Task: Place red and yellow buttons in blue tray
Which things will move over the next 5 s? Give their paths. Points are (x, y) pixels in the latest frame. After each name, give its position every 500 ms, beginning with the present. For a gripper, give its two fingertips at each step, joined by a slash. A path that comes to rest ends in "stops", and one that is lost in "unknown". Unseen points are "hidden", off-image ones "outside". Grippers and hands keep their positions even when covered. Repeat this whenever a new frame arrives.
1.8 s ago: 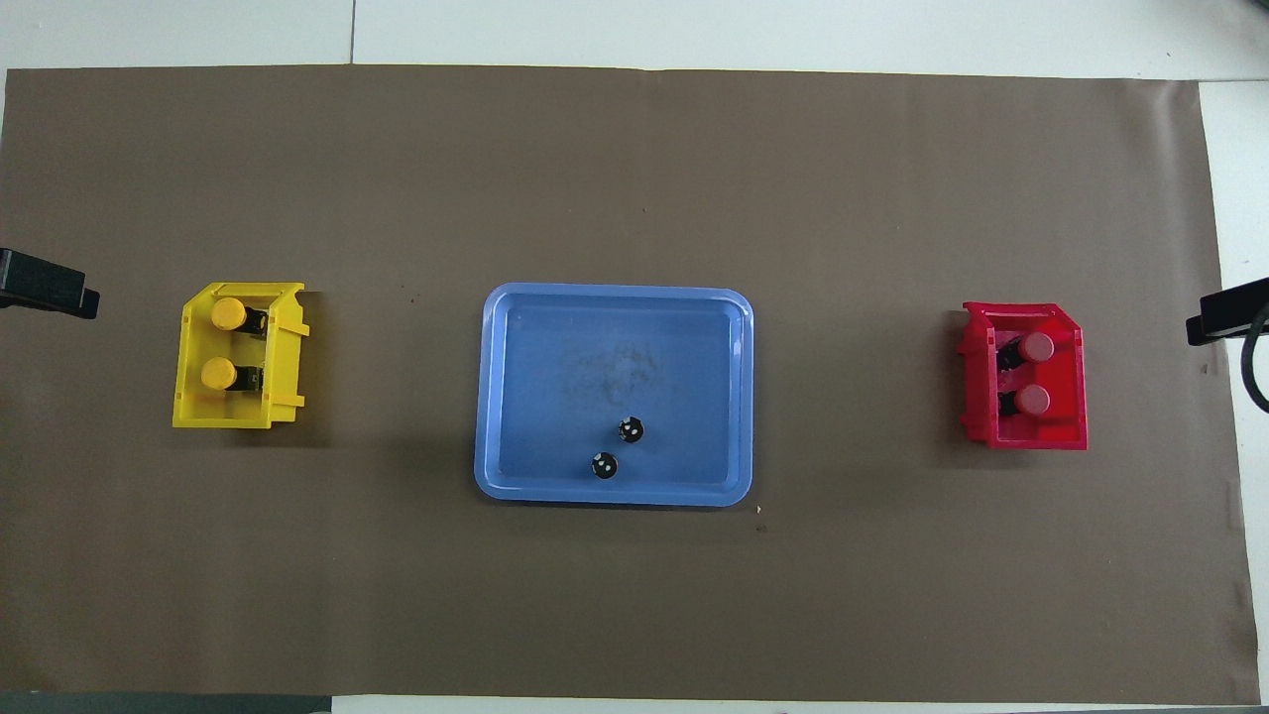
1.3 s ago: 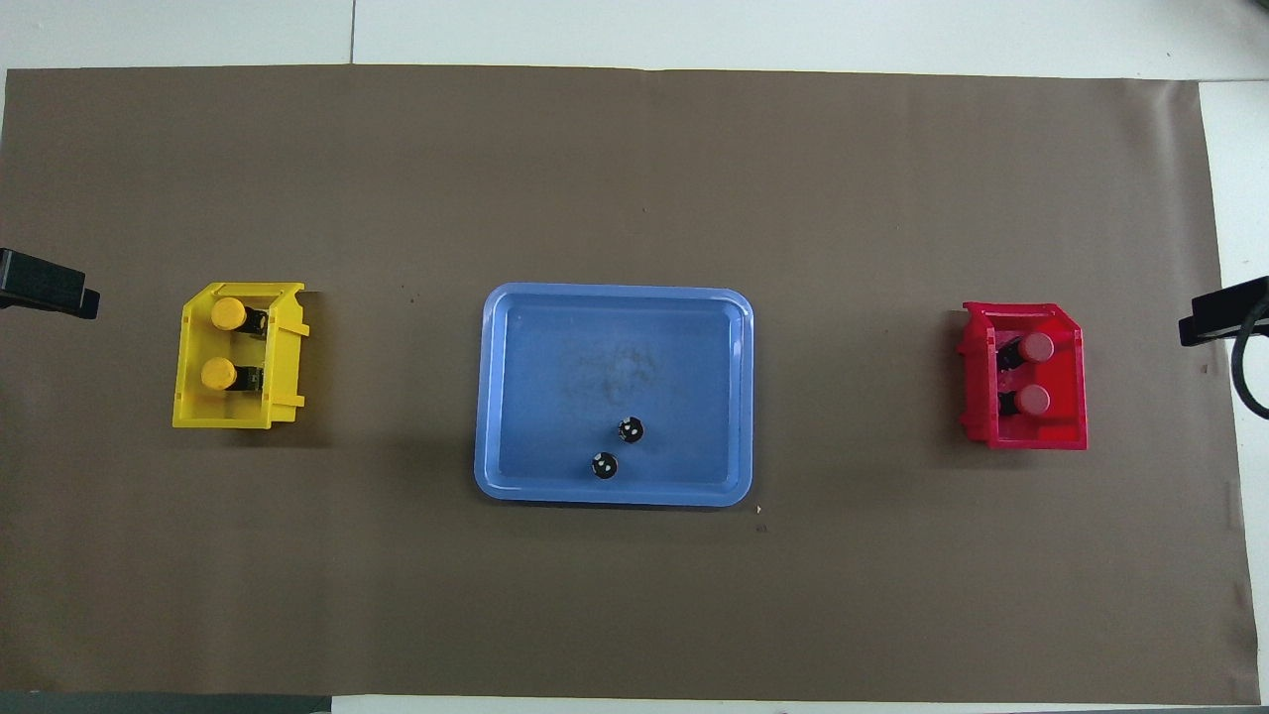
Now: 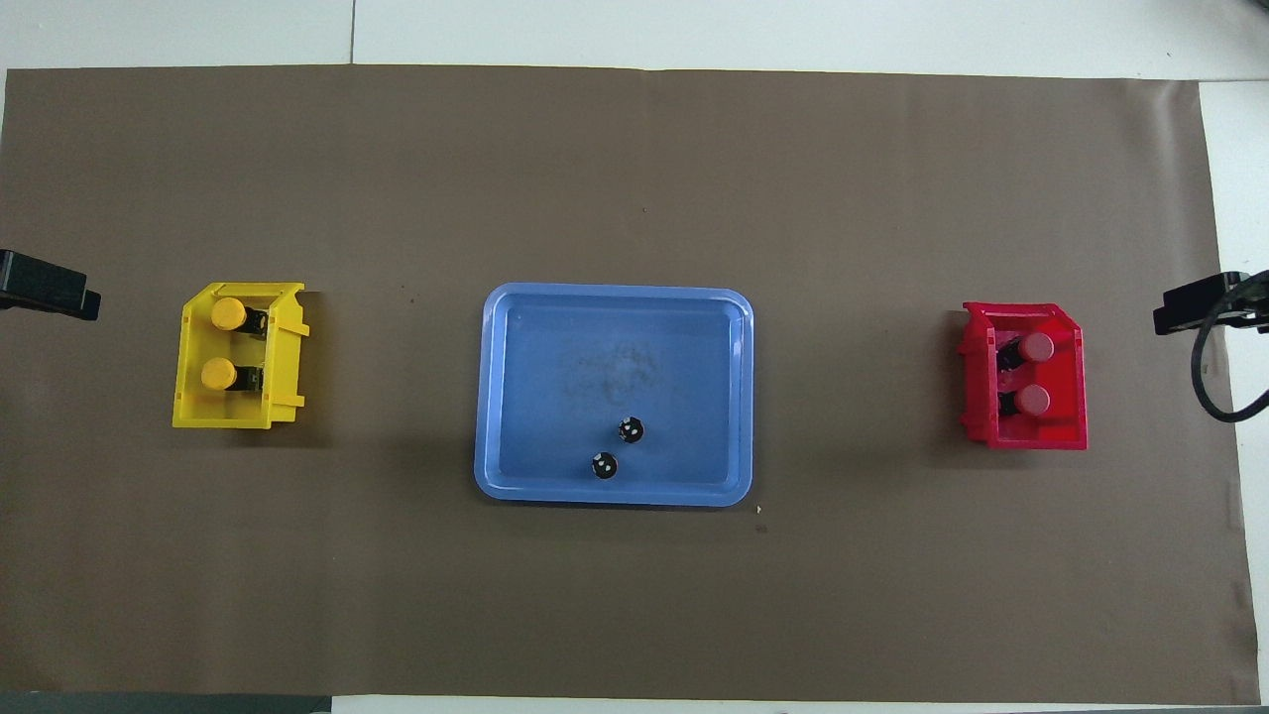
red button: (1029, 349) (1029, 349) (1029, 349) (1029, 349) (1029, 349) (1031, 347) (1042, 334) (1035, 284) hidden hidden (632, 351)
robot's right gripper: (1263, 318)/(1164, 320) (1120, 318)/(1060, 322) (1069, 332)/(1021, 335) (1074, 331)/(1027, 335) (1064, 333)/(1018, 337) (1054, 342)/(1011, 345) (1053, 336)/(1022, 341) (1046, 258)/(1008, 266) (708, 304)/(672, 303) (654, 330)/(622, 327) (659, 342)/(618, 338)

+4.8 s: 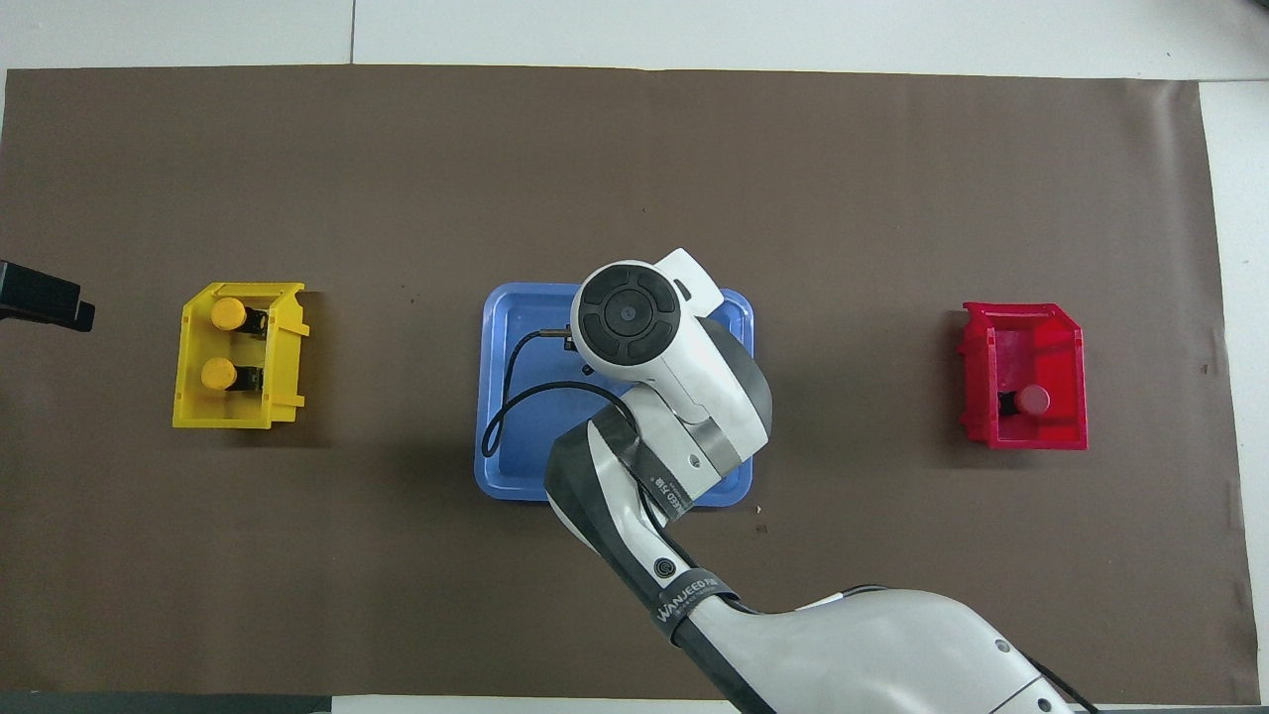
red button: (1025, 401) (1025, 401) hidden (1025, 401) (1025, 401) (1025, 401) (1025, 401) (1039, 385) (1045, 353) (967, 321) (896, 303)
yellow button: (238, 315) (238, 315) (238, 315) (238, 315) (238, 315) (238, 315) (289, 304) (441, 314) (543, 345) hidden (543, 349)
robot's left gripper: (77, 316)/outside (86, 317)/outside (176, 291)/(88, 292) (233, 300)/(167, 301) (242, 305)/(181, 307) (249, 313)/(206, 315) (223, 296)/(188, 298) (504, 320)/(469, 328) (552, 342)/(521, 352) (544, 324)/(478, 342) (242, 299)/(148, 299)
robot's right gripper: (649, 348)/(617, 346) (719, 294)/(647, 280) (1022, 309)/(938, 310) (1079, 379)/(1022, 386) (1069, 375)/(1018, 382) (1065, 389)/(1016, 394) (1055, 396)/(1013, 401) (1058, 389)/(1026, 393) (1095, 340)/(1060, 347) (1036, 306)/(996, 312) (792, 309)/(754, 307)

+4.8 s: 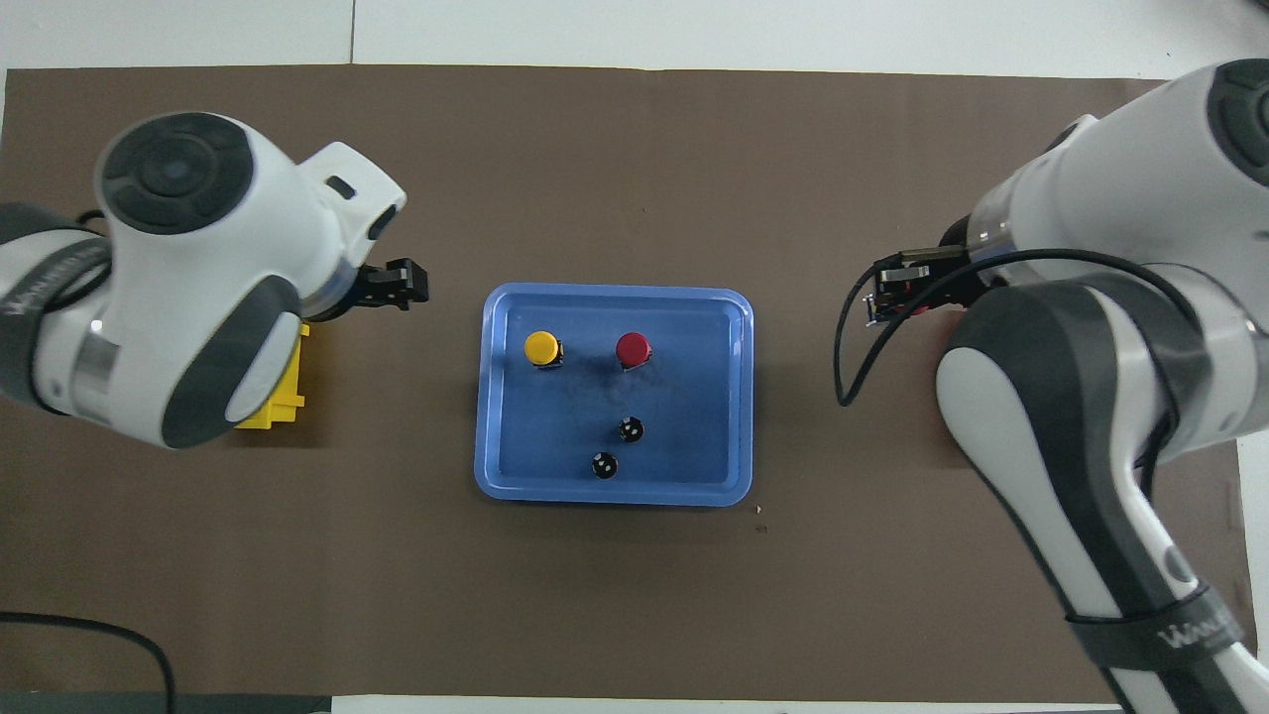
red button: (896, 303) hidden hidden (706, 343) stops
yellow button: hidden (230, 375) (230, 375) (230, 375) (230, 375) (231, 353) (232, 324) (367, 344) (509, 385) (521, 393) (520, 393)
robot's left gripper: (403, 299)/(313, 309) (157, 309)/(69, 304) (221, 334)/(151, 339) (239, 366)/(171, 375) (235, 368)/(185, 376) (242, 371)/(197, 378) (215, 353)/(181, 358) (403, 324)/(367, 336) (521, 380)/(490, 392) (532, 384)/(497, 397) (494, 351)/(416, 376)
robot's right gripper: (924, 298)/(885, 300) (737, 310)/(701, 308) (726, 330)/(693, 328) (736, 338)/(686, 335) (898, 283)/(811, 268) (1213, 318)/(1105, 301) outside/(1201, 317) outside/(1198, 322) outside/(1185, 326) stops

